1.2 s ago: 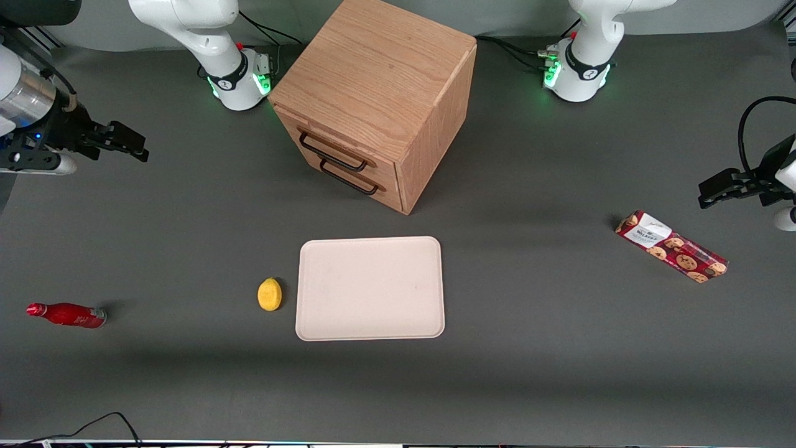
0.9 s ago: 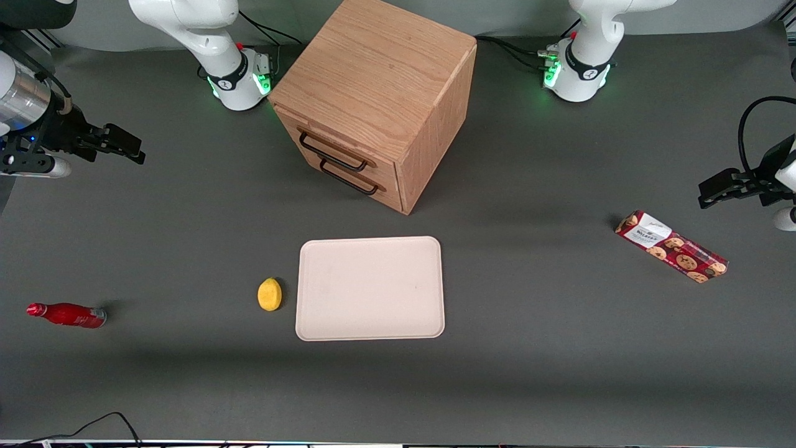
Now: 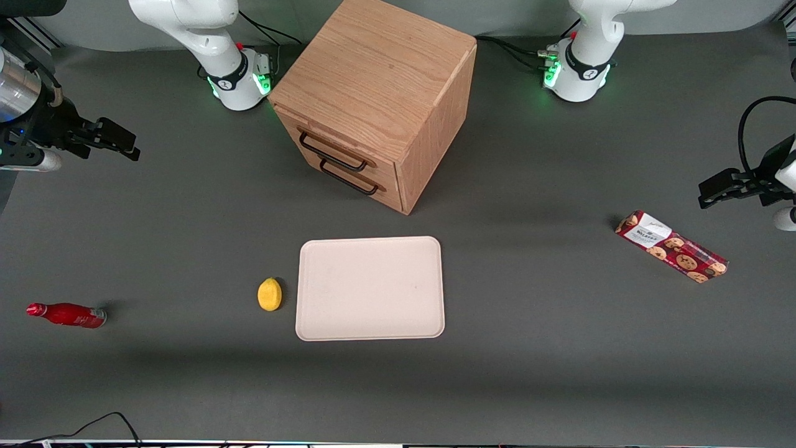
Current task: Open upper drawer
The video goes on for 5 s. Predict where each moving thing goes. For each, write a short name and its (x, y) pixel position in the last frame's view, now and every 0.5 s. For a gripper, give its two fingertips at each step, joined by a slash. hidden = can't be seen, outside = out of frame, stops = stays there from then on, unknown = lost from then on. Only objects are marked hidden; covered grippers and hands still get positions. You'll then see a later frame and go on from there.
upper wooden drawer with black handle: (369, 105) (369, 105) (369, 105) (369, 105) (369, 105) (369, 105) (369, 105) (365, 110) (357, 123) (345, 139) (333, 158)
gripper: (91, 154)/(137, 156) (137, 144)/(184, 135) (210, 130)/(252, 106) (266, 148)/(301, 120) (306, 174)/(334, 145) (313, 185)/(338, 154) (315, 188)/(339, 158) (313, 195)/(337, 165) (301, 210)/(325, 180) (292, 228)/(317, 199) (277, 250)/(300, 219)

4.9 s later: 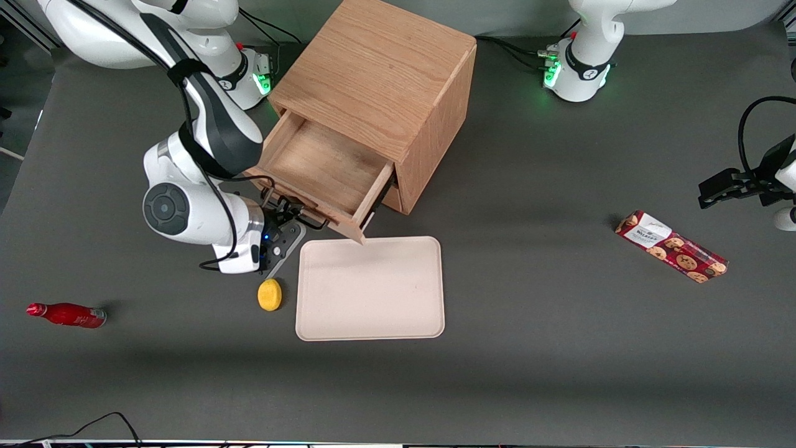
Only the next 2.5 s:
upper wooden drawer with black handle: (335, 156) (319, 180) (316, 184) (314, 187) stops
gripper: (278, 247)/(302, 217) (259, 274)/(283, 243) (246, 276)/(271, 245) (210, 237)/(242, 205) (105, 169)/(155, 155) (100, 126)/(147, 121)

